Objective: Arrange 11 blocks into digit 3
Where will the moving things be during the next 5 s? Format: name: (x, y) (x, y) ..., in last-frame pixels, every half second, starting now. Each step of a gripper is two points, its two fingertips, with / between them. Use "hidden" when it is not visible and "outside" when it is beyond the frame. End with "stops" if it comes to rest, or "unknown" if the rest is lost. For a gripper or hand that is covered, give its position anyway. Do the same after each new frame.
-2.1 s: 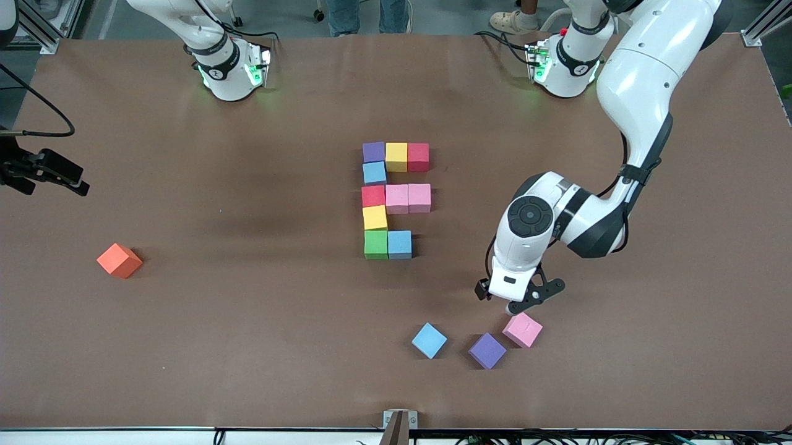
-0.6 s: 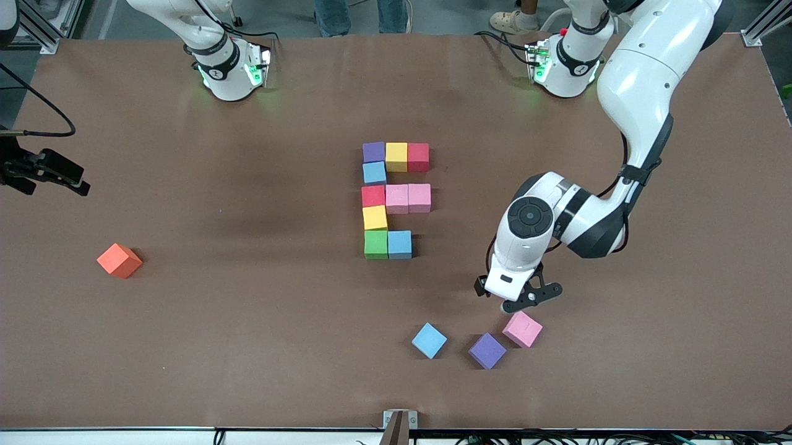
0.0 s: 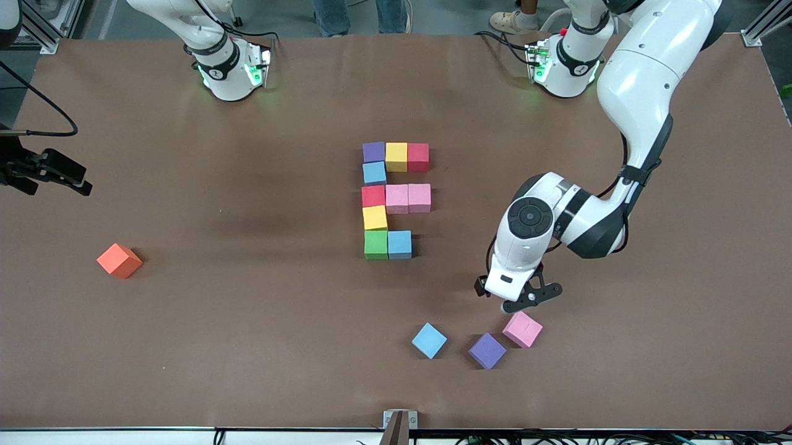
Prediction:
pink block: (522, 329) (522, 329) (522, 329) (522, 329) (522, 329) (522, 330) (523, 332) (519, 310) (507, 279) (468, 244) (455, 239)
robot's left gripper: (488, 293)/(522, 281) (494, 288)/(531, 285) (494, 286)/(530, 286) (508, 305)/(545, 314) (507, 317)/(542, 329) (509, 319)/(543, 332) (514, 327)/(529, 330) (517, 304)/(532, 303) (498, 274)/(508, 264) (460, 242)/(464, 229) (451, 240)/(451, 227)

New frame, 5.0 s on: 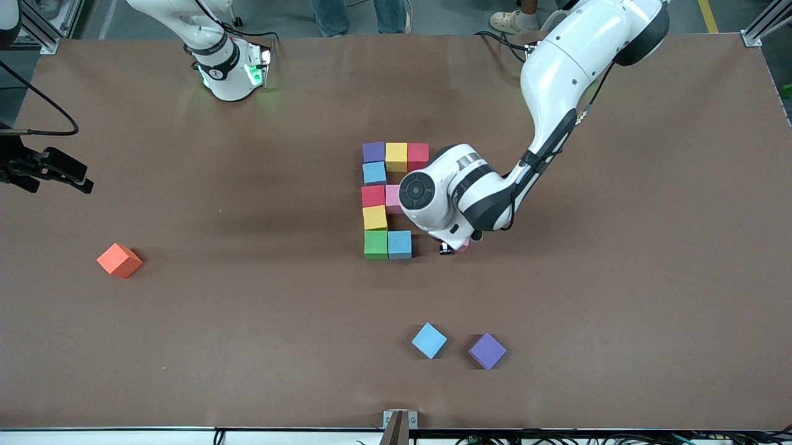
pink block: (454, 239) (435, 241) (428, 242) stops
robot's left gripper: (451, 240)/(450, 227) (436, 246)/(433, 233) (425, 249)/(422, 236) (423, 248)/(420, 235) (424, 249)/(420, 234) (424, 253)/(419, 231) (417, 254)/(411, 222) (435, 257)/(442, 221) (520, 281)/(542, 246) (593, 283)/(628, 257) (631, 255)/(675, 240)

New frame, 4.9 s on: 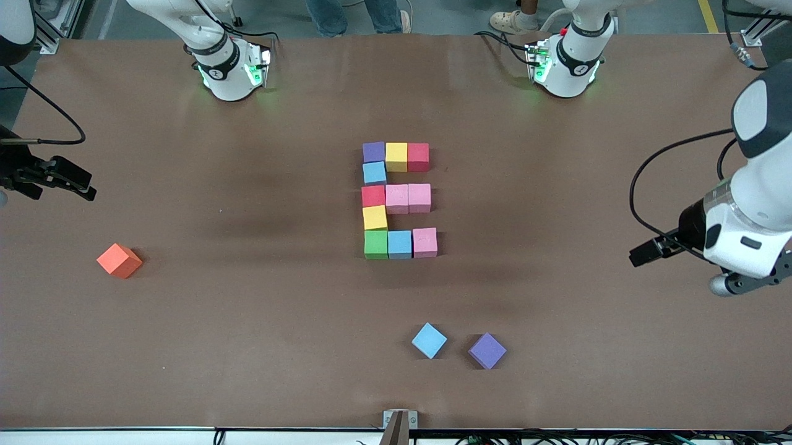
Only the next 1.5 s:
robot's left gripper: (633, 263)/(676, 247) (649, 222)/(697, 211) (658, 195)/(708, 185) (657, 174)/(710, 169)

